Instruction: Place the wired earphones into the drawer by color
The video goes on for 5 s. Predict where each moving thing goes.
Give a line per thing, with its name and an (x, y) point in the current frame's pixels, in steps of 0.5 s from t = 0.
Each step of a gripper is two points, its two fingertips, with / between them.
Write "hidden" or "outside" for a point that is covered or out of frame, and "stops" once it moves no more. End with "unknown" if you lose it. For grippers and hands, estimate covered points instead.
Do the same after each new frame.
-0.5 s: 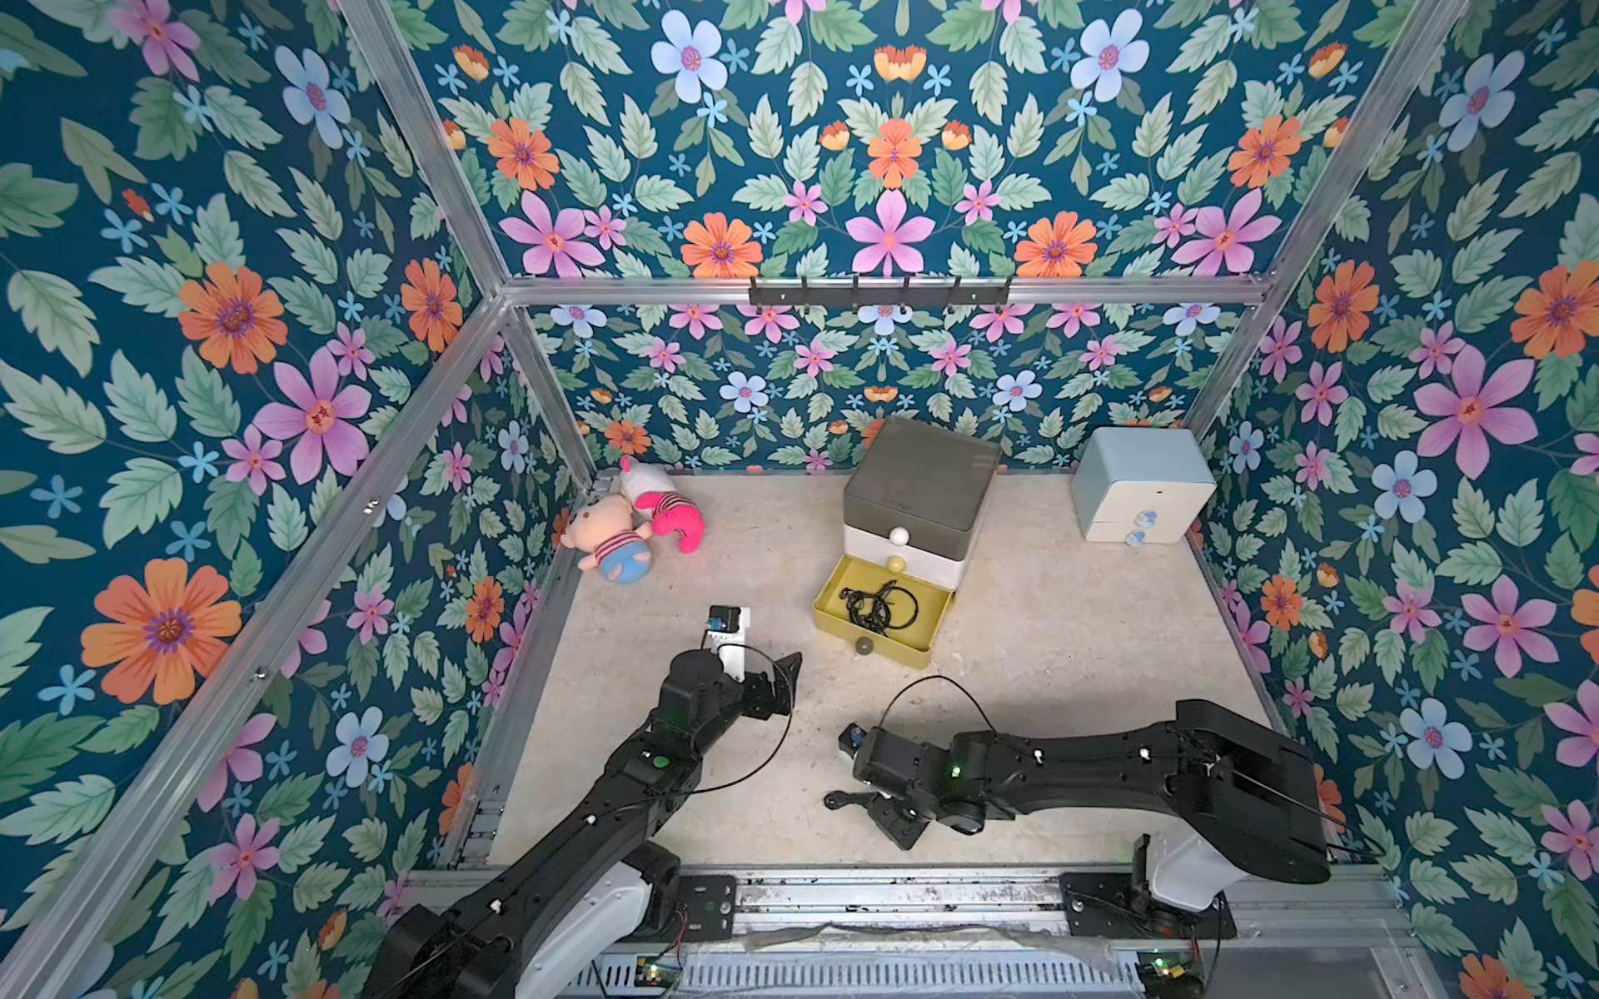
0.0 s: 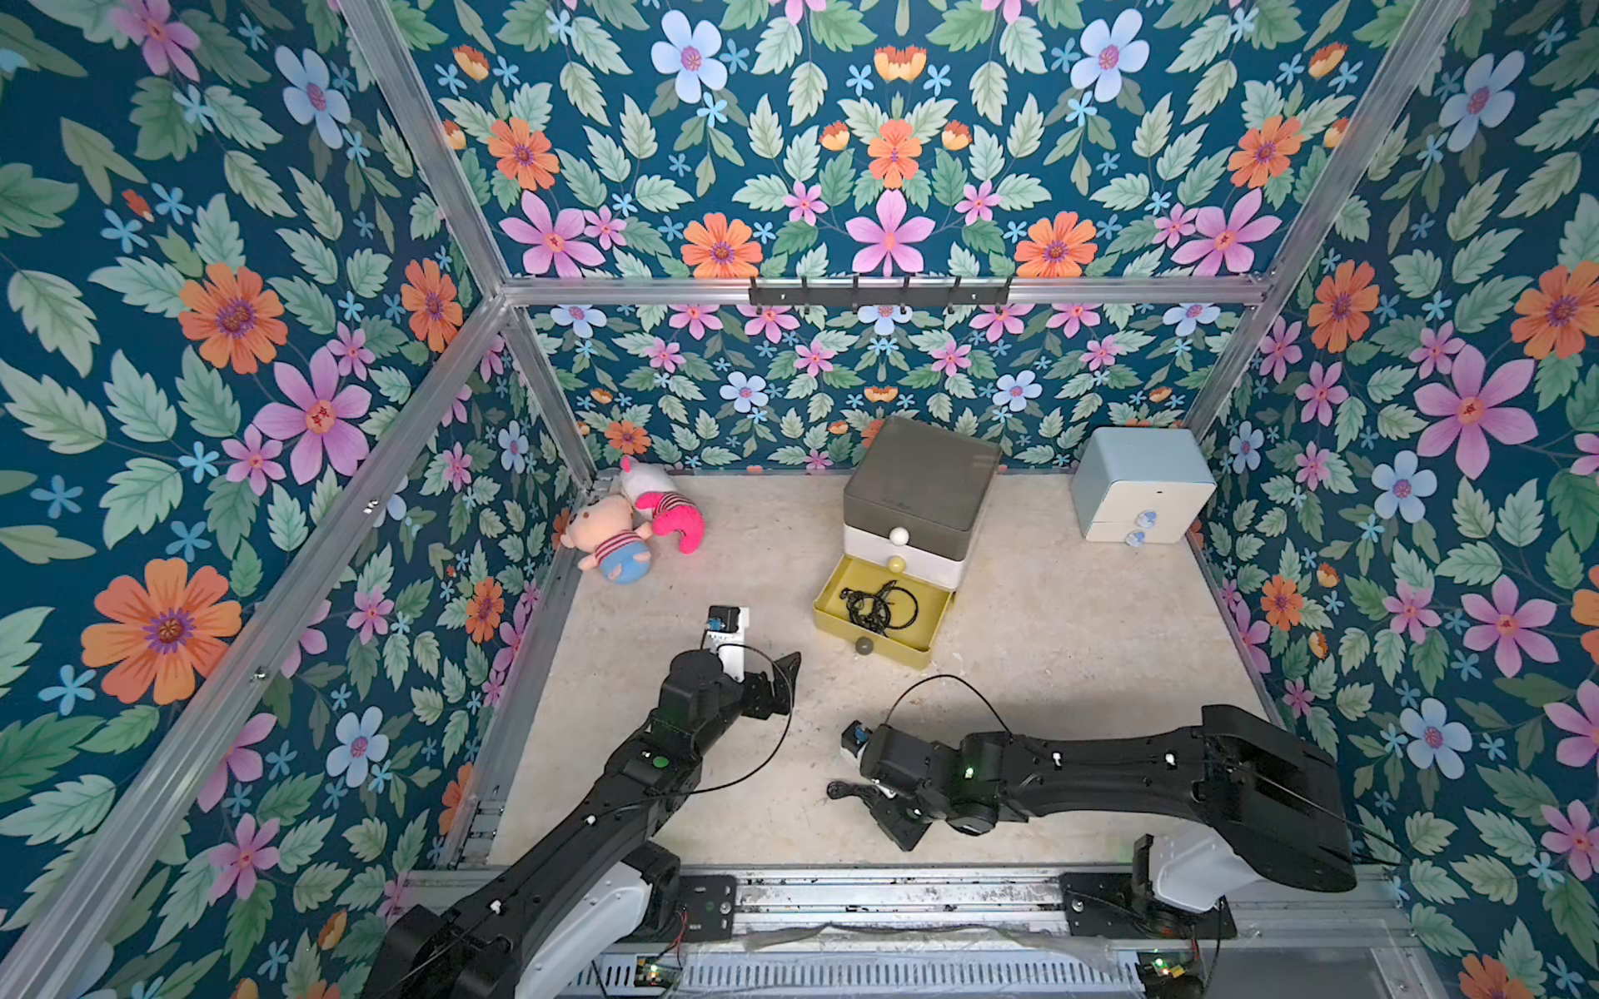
black wired earphones: (837, 789) (866, 706) (894, 622) (887, 598) (882, 605) stops
left gripper: (802, 652)/(797, 662) (802, 653)/(797, 663) (802, 654)/(797, 664) (804, 655)/(799, 665) (807, 656)/(802, 666) (819, 658)/(817, 667) (840, 657)/(847, 665) (855, 648)/(866, 656) (860, 643)/(871, 652) stops
right gripper: (835, 792)/(839, 784) (871, 712)/(876, 706) (907, 632)/(912, 627) (902, 613)/(908, 605) (899, 616)/(906, 606) (922, 623)/(929, 615) (976, 635)/(984, 631) (994, 637)/(1002, 629) stops

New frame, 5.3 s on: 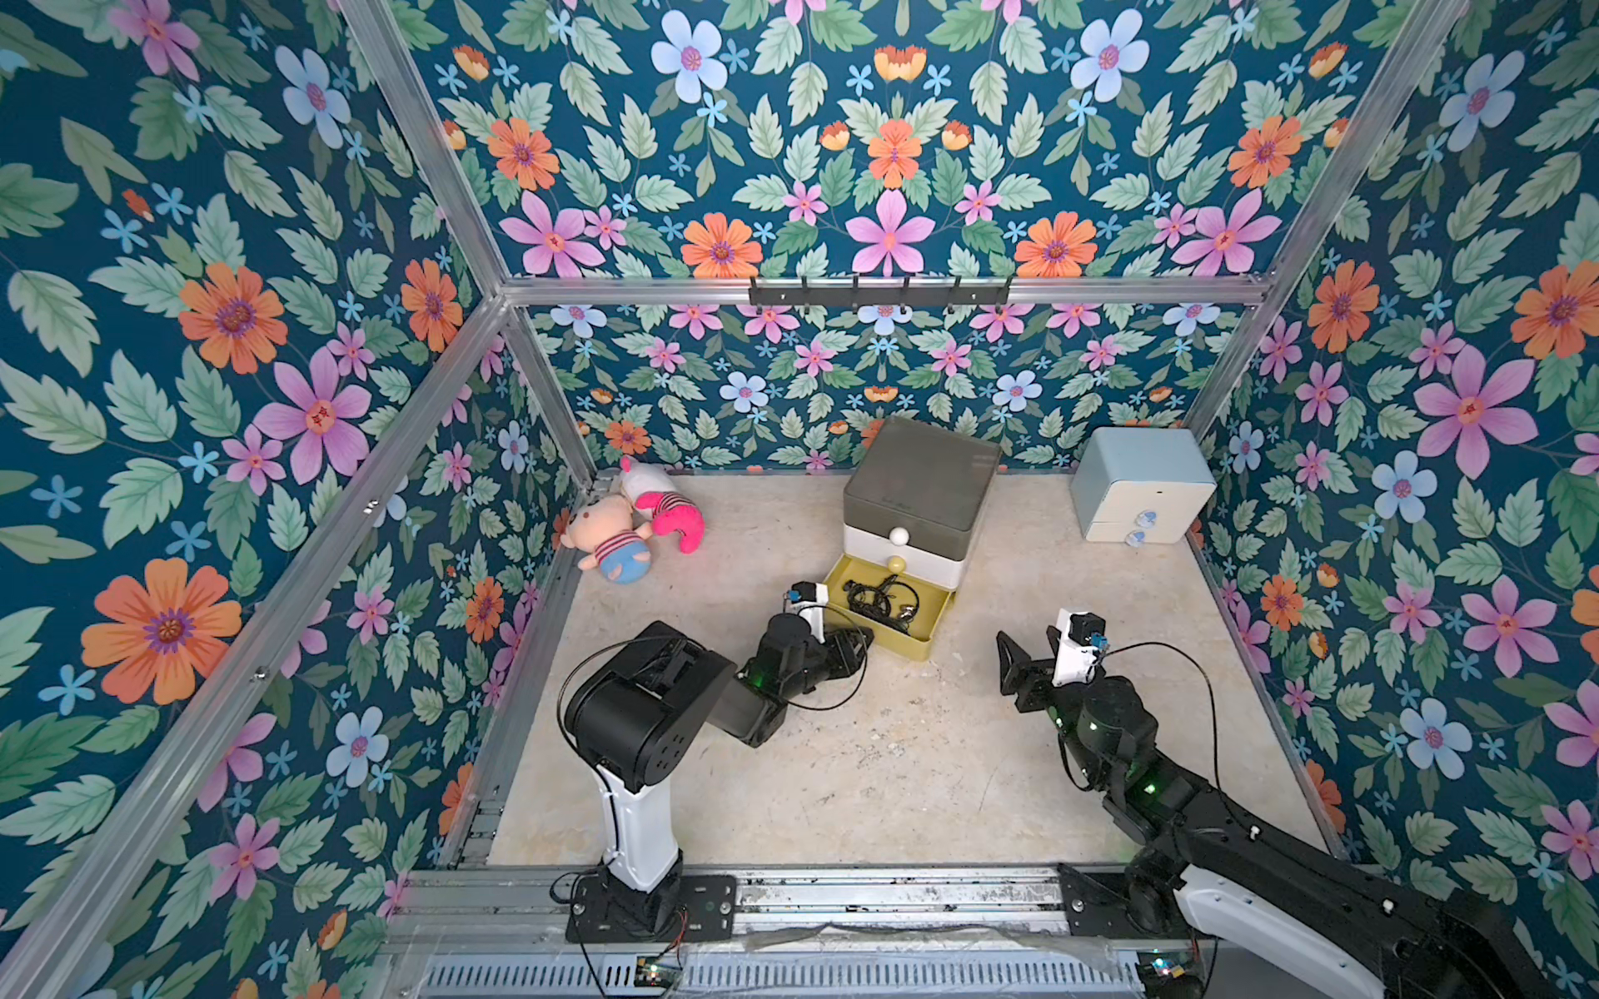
yellow drawer: (887, 604) (894, 592) (899, 581) (904, 571) (908, 564) stops
left gripper: (864, 629)/(874, 637) (872, 617)/(882, 622) (877, 600)/(888, 605) (881, 586)/(894, 591) (885, 579)/(898, 584) (883, 575)/(895, 579) (840, 577)/(863, 579) (749, 578)/(798, 579) (657, 579)/(732, 579) (622, 617)/(690, 612) (680, 604)/(702, 597)
right gripper: (997, 637)/(1002, 629) (997, 634)/(1004, 627) (998, 634)/(1004, 627) (999, 634)/(1005, 626) (999, 634)/(1007, 625) (999, 634)/(1007, 627) (1011, 634)/(1021, 619) (1040, 633)/(1055, 601) (1069, 632)/(1089, 582) (1074, 649)/(1094, 597) (1079, 657)/(1099, 604)

